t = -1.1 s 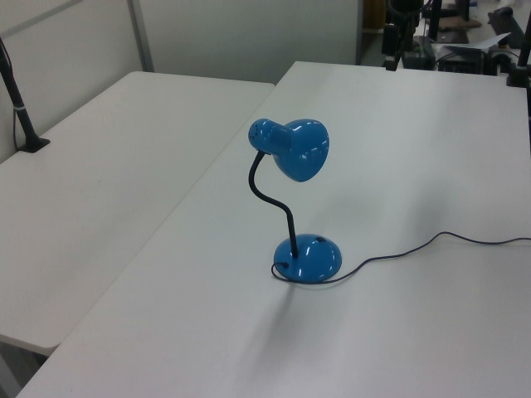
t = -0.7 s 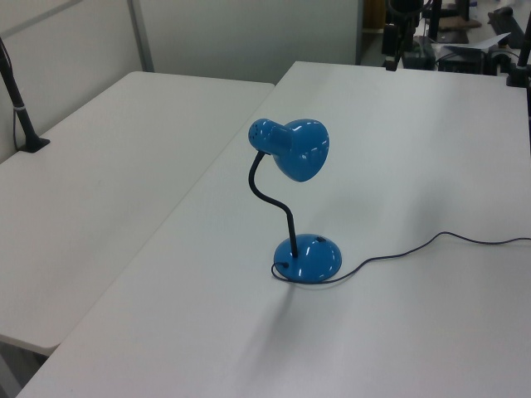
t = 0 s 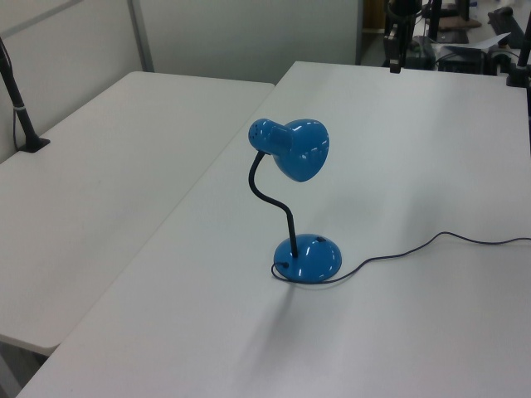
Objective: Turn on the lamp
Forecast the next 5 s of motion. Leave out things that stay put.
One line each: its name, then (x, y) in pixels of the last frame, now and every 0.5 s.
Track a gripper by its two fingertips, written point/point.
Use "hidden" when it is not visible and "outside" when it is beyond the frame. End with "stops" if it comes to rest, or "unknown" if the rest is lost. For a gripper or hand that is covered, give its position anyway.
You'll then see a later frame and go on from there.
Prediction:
gripper: (399, 66)/(395, 73) (395, 78)/(395, 78) (365, 133)/(365, 133) (336, 179)/(336, 179) (323, 217)/(323, 217) (320, 233)/(320, 234) (314, 239)/(314, 239) (313, 237)/(313, 238) (315, 237)/(315, 237) stops

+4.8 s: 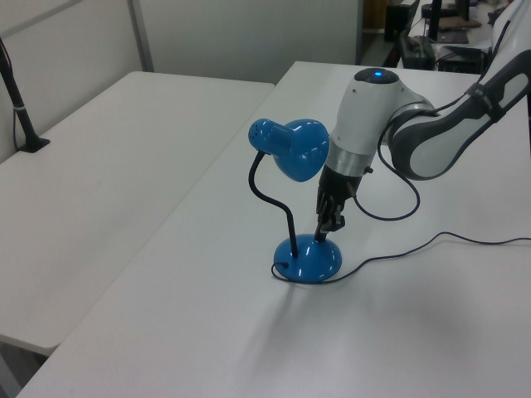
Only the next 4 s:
gripper: (318, 238)/(318, 238) (319, 239)/(319, 239) (318, 240)/(318, 240) (318, 240)/(318, 240) (353, 200)/(353, 200) (373, 127)/(373, 127) (390, 78)/(387, 84) (401, 59)/(390, 79) (403, 58)/(392, 77)

